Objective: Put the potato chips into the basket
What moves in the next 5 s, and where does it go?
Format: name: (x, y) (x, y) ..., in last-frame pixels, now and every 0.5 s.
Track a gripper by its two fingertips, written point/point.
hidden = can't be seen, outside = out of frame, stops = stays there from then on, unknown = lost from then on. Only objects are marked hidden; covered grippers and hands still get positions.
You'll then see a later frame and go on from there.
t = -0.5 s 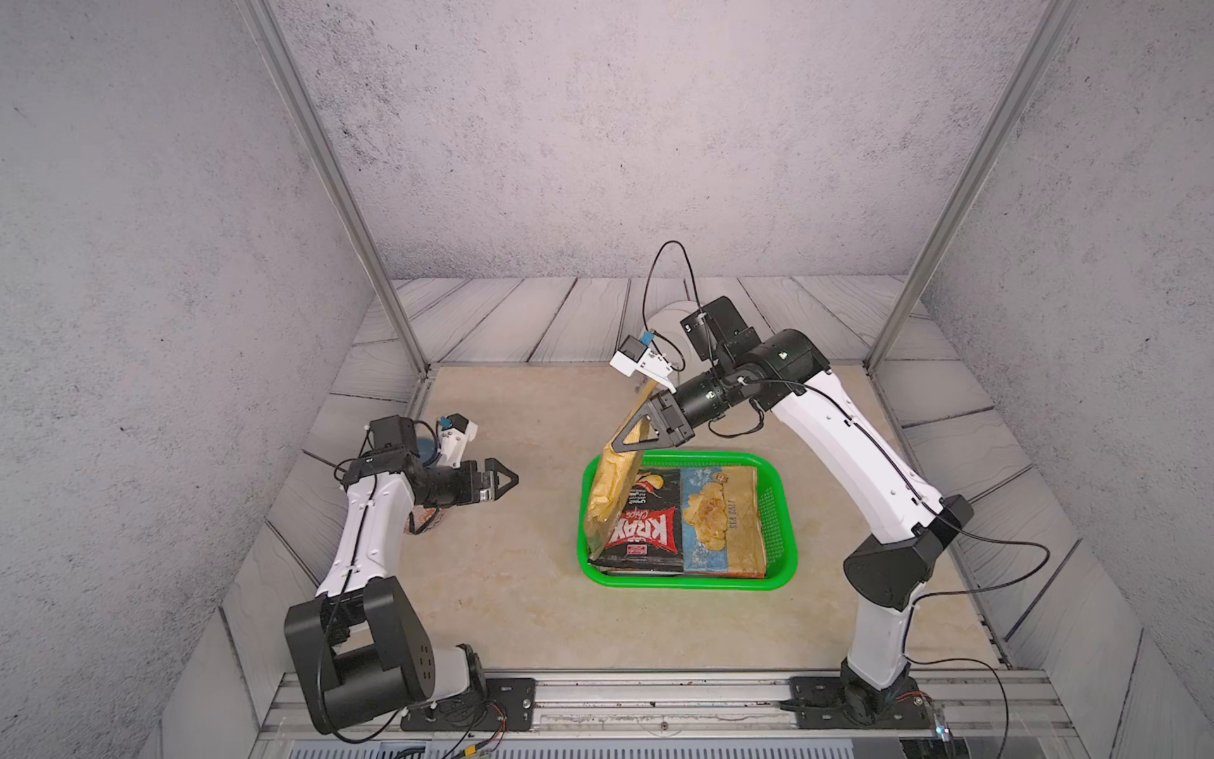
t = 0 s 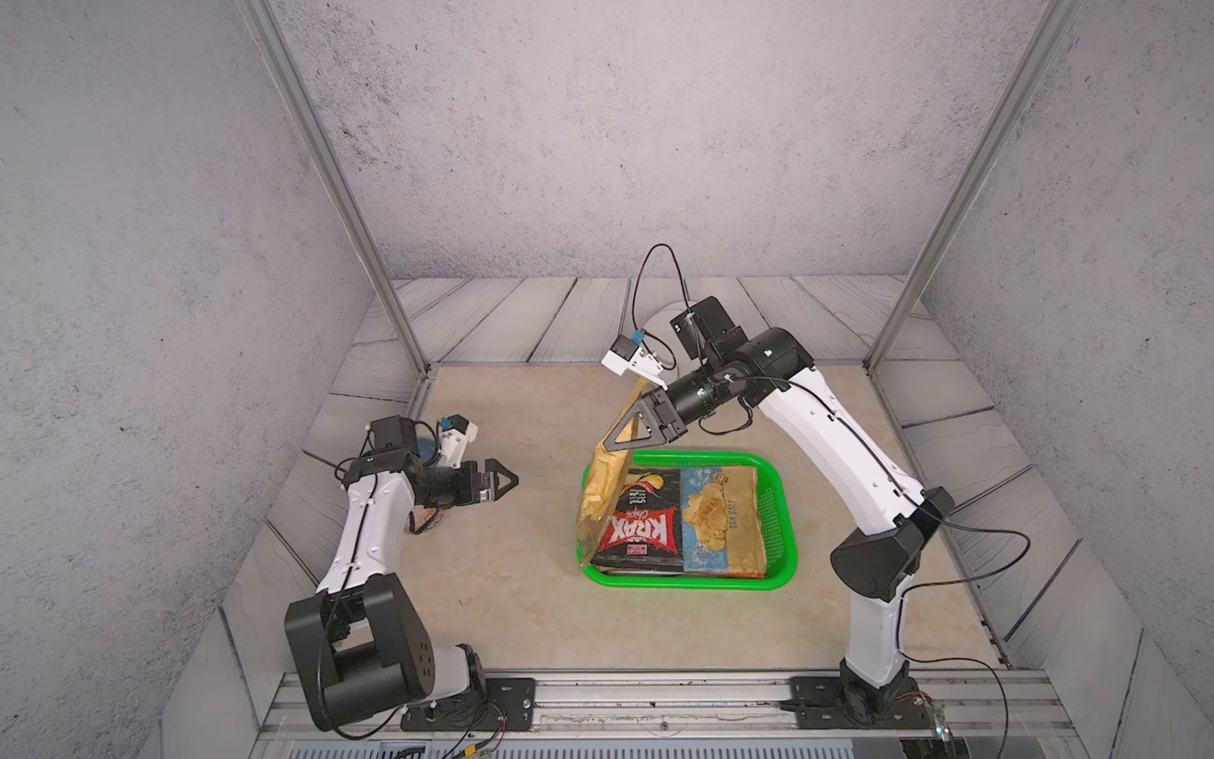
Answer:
yellow potato chips bag: (609, 472) (633, 490) (658, 507) (673, 516) (681, 520) stops
robot's left gripper: (482, 488)/(517, 480) (482, 488)/(517, 481) (482, 488)/(517, 481) (483, 489)/(517, 481) (493, 479)/(524, 478) (574, 480)/(595, 501) (610, 507)/(623, 523) (605, 506)/(619, 523) (590, 468)/(618, 501) (536, 442)/(578, 460) (487, 470)/(531, 475)
robot's right gripper: (606, 447)/(606, 447) (611, 451)/(611, 451) (654, 474)/(655, 473) (720, 489)/(736, 483) (759, 474)/(786, 468) (705, 506)/(722, 508) (706, 513)/(716, 514) (715, 517)/(733, 519) (730, 486)/(751, 486) (737, 460)/(771, 458) (756, 462)/(794, 459)

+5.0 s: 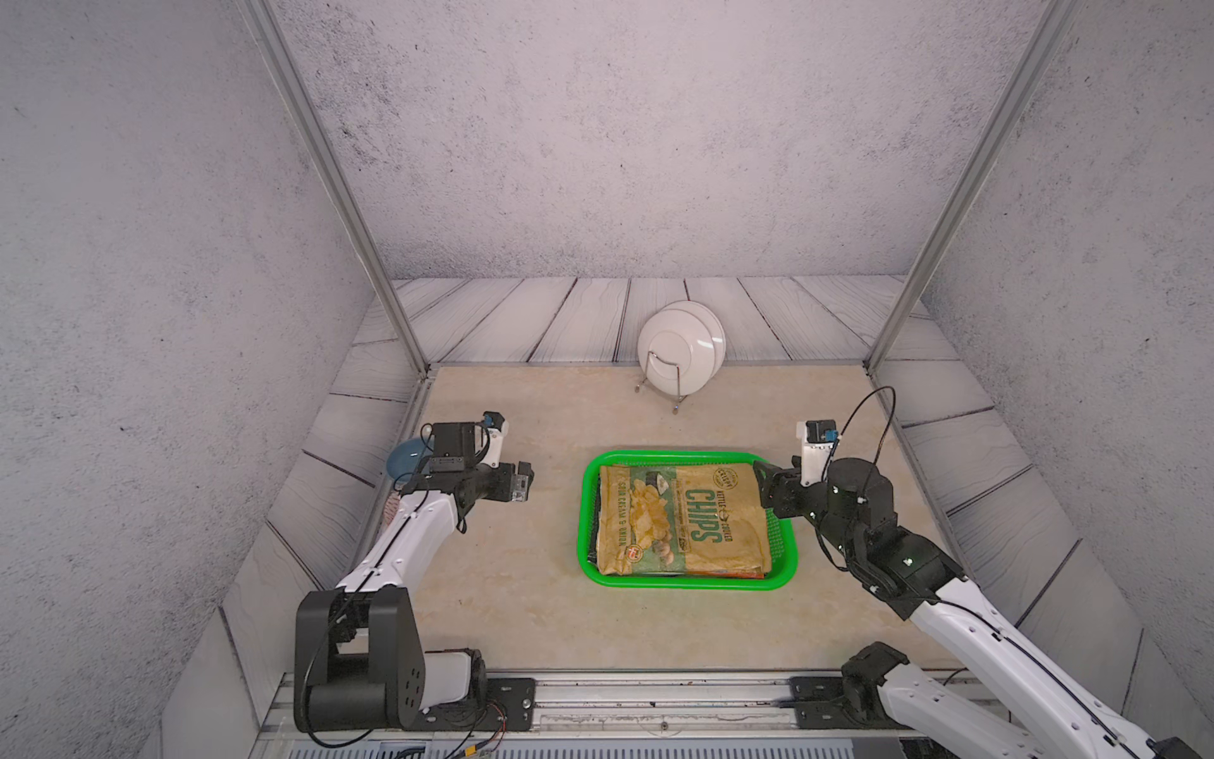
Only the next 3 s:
robot's right gripper: (756, 462)/(794, 459) (762, 467)/(816, 462) (762, 467)/(816, 459) (792, 469)/(844, 471) (792, 472)/(841, 474) (796, 455)/(845, 460) (796, 456)/(845, 460)

